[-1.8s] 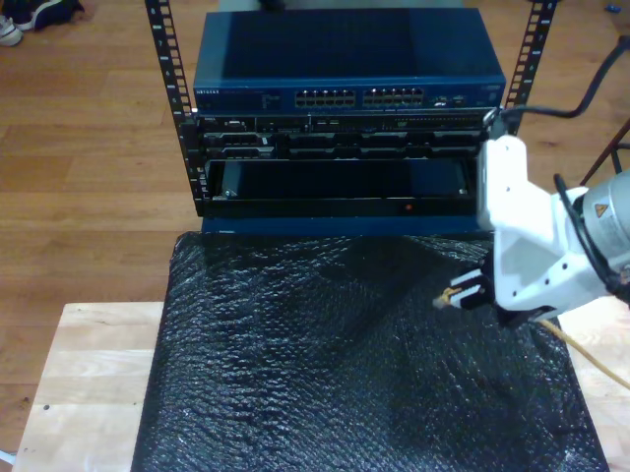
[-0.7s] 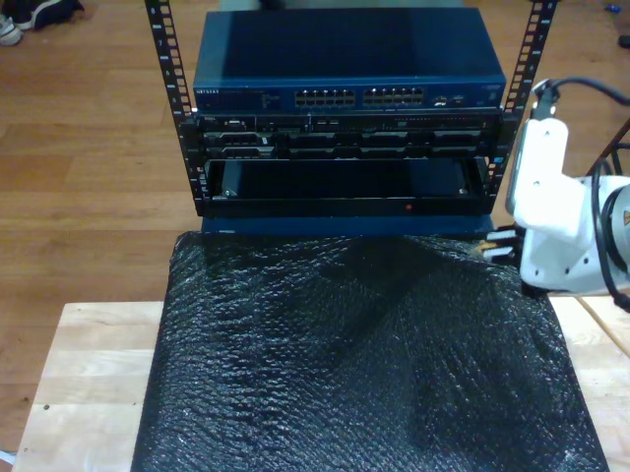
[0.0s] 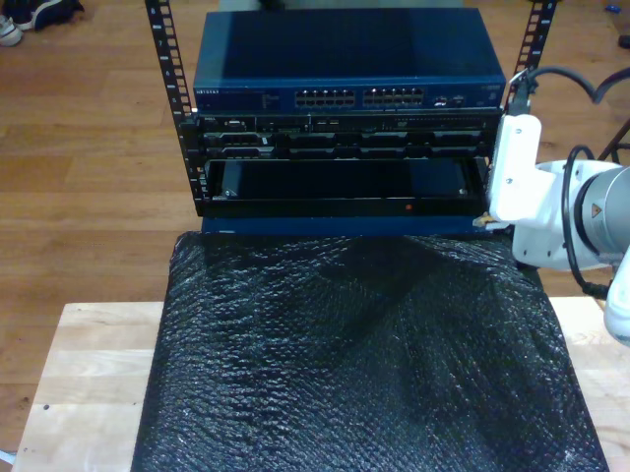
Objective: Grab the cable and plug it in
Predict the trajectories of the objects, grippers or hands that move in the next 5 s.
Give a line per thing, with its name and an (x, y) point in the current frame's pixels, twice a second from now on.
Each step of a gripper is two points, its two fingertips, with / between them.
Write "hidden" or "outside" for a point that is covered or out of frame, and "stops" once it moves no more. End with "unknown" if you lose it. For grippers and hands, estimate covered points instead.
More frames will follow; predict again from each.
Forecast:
yellow ethernet cable: (565, 267) (562, 260) (560, 256) (559, 254) (559, 256) (558, 260) (555, 263) (553, 261) (552, 258) (545, 258) (537, 258)
robot's right gripper: (505, 227)/(506, 219) (506, 189)/(507, 180) (496, 173)/(497, 164) (482, 147)/(482, 139) (483, 155)/(484, 147) (485, 124)/(486, 117) (466, 124)/(468, 117) (459, 92)/(461, 86) (476, 109)/(478, 103) (458, 122)/(459, 116) (443, 120)/(445, 115)

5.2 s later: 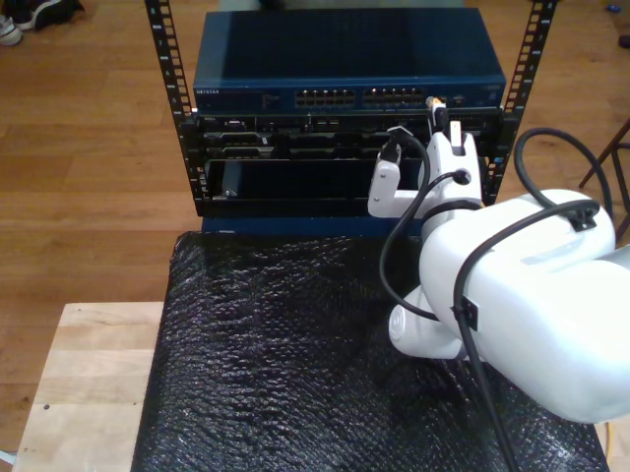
yellow ethernet cable: (534, 258) (530, 257) (526, 256) (523, 255) (520, 256) stops
robot's right gripper: (440, 119)/(442, 114) (433, 114)/(434, 108) (430, 114)/(431, 109) (435, 116)/(436, 111) (429, 117)/(430, 112) stops

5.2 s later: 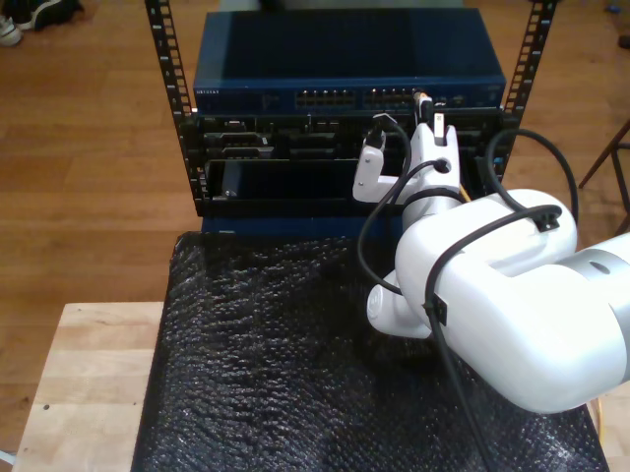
robot's right gripper: (427, 112)/(429, 107) (427, 111)/(428, 106) (428, 109)/(429, 104) (426, 110)/(428, 105) (425, 110)/(426, 105) (422, 104)/(424, 99) (420, 114)/(424, 99) (410, 126)/(417, 101) (415, 127)/(423, 83) (487, 147)/(488, 94) (596, 216)/(576, 157)

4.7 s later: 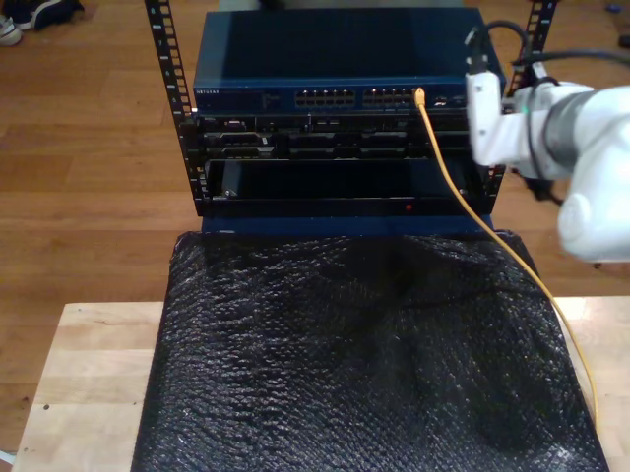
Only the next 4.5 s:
robot's right gripper: (530, 166)/(524, 111) outside/(623, 202) outside outside outside outside outside outside stops

